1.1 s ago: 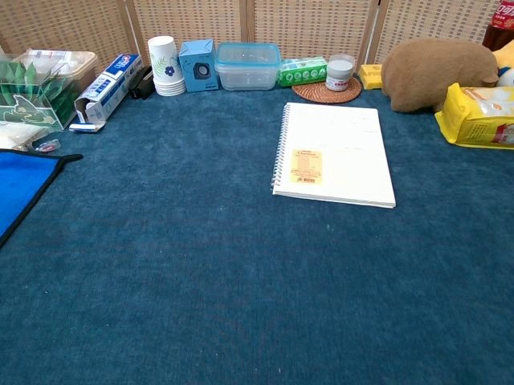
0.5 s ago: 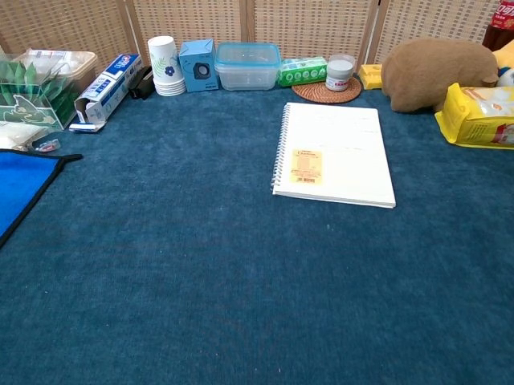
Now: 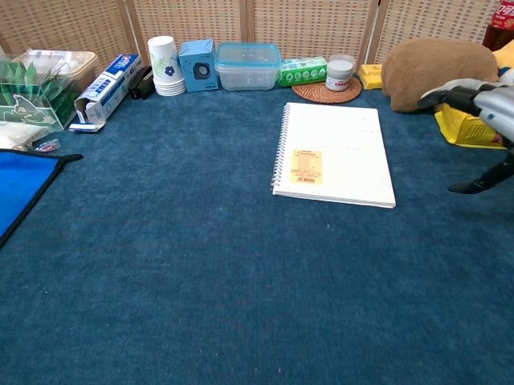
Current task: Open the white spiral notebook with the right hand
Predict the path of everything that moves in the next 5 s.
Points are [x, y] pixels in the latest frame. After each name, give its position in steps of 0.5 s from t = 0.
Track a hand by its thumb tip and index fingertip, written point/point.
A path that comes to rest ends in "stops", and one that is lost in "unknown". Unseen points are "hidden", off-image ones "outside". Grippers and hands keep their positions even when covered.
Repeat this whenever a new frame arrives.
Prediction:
white spiral notebook: [333, 154] [333, 154] [331, 154] [328, 153] [314, 147] [300, 139] [291, 135] [282, 127] [271, 116] [265, 111] [259, 110]
right robot hand: [449, 188]/[418, 105] [421, 195]/[392, 120] [403, 196]/[373, 125] [386, 193]/[353, 123] [362, 180]/[332, 107] [335, 145]/[308, 67] [292, 105]/[273, 19] [253, 82]/[239, 0] [204, 83]/[180, 0] [190, 93]/[162, 8] [211, 90]/[188, 6]

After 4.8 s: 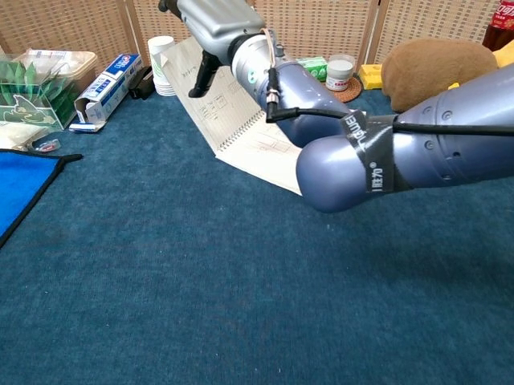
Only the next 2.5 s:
right robot hand: [190, 95]/[161, 9] [244, 84]/[227, 1] [358, 102]/[341, 11] [477, 134]/[457, 40] outside outside

